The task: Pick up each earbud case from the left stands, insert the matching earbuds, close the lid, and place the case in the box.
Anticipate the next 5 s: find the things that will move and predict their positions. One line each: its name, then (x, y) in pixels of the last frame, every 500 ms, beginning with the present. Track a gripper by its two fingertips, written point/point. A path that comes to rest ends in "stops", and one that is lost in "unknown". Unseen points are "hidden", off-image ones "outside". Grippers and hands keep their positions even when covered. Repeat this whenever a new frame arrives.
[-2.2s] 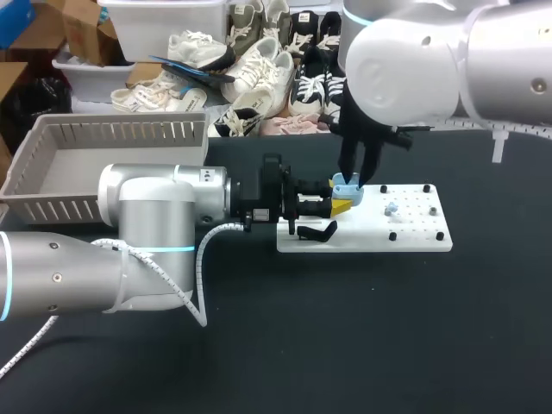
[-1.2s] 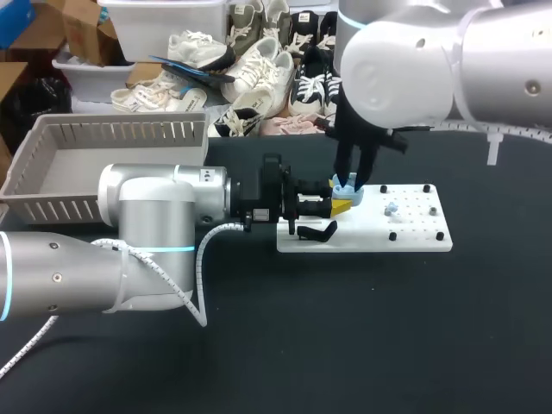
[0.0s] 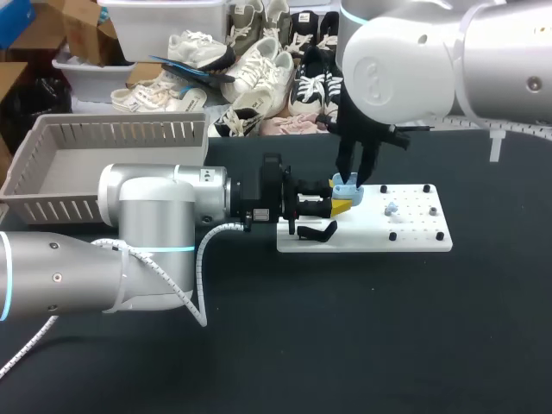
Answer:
robot's right gripper: (351, 182)/(359, 185) (350, 183)/(358, 185) (351, 180)/(360, 182) (352, 181)/(360, 183) (351, 185)/(359, 188) (351, 187)/(359, 190) (345, 186)/(363, 192) (348, 180)/(368, 185) (374, 187)/(397, 192) (392, 194)/(413, 199) (394, 202)/(413, 207)

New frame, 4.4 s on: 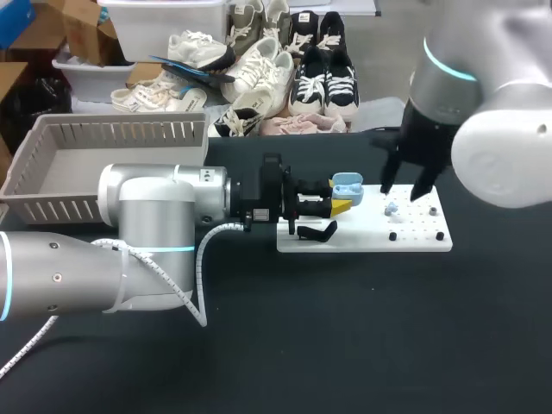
light blue earbud: (392, 208) (392, 208) (392, 208) (392, 208) (392, 208) (392, 208) (392, 208) (392, 208) (392, 208) (394, 207) (402, 203)
robot's right gripper: (390, 191)/(411, 197) (395, 200)/(414, 205) (389, 203)/(406, 208) (387, 204)/(405, 210) (387, 209)/(404, 216) (383, 207)/(399, 214) (382, 208)/(398, 215) (384, 208)/(399, 215) (387, 209)/(399, 214) (389, 210)/(396, 213) (395, 203)/(402, 206)

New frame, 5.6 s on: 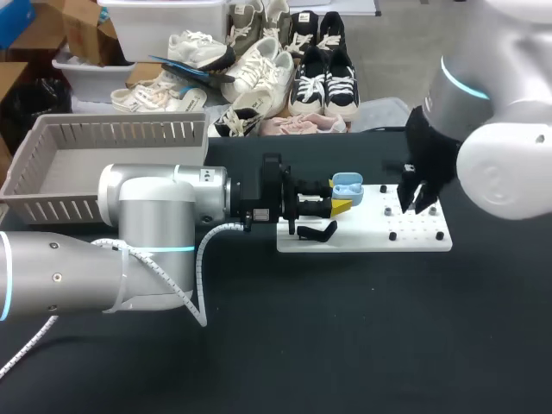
light blue earbud: (411, 207) (406, 202) (386, 189) (369, 181) (359, 181) (353, 183) (350, 184) stops
robot's right gripper: (407, 209)/(415, 209) (404, 212)/(412, 211) (382, 186)/(389, 184) (364, 180)/(371, 177) (354, 179)/(361, 176) (346, 183)/(352, 180) (343, 185)/(349, 181) stops

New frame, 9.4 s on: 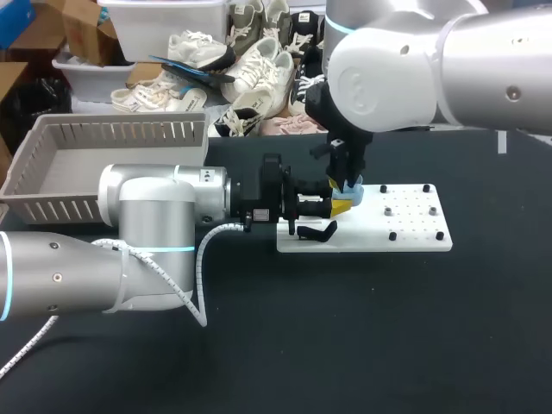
light blue earbud case: (348, 190) (348, 190) (348, 190) (348, 190) (348, 190) (348, 190) (348, 191) (348, 193) (348, 193) (342, 191) (326, 184)
robot's right gripper: (341, 188)/(347, 185) (338, 190)/(349, 184) (338, 188)/(349, 182) (343, 171)/(356, 165) (352, 159)/(365, 153) (352, 167)/(365, 162) (351, 173)/(363, 169) (352, 176)/(364, 172) (374, 171)/(388, 169) (394, 183)/(409, 183) (405, 184)/(420, 184)

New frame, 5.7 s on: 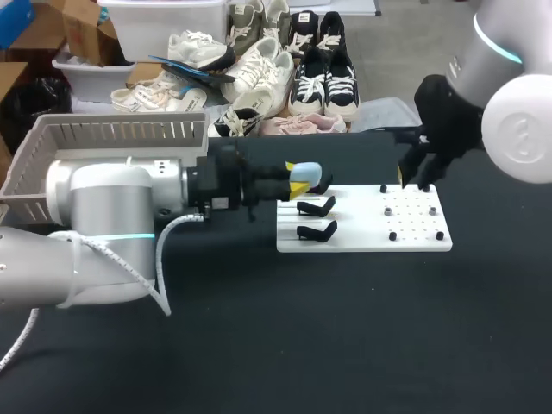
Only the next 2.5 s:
light blue earbud case: (305, 175) (229, 160) (178, 150) (170, 167) (172, 184) (172, 184)
robot's left gripper: (305, 173)/(307, 184) (221, 157)/(226, 168) (169, 146)/(175, 157) (166, 161)/(172, 169) (160, 143)/(176, 168) (180, 148)/(196, 178)
robot's right gripper: (405, 184)/(418, 185) (401, 180)/(415, 181) (400, 177)/(414, 178) (399, 181)/(413, 182) (393, 176)/(408, 177) (411, 162)/(428, 164)

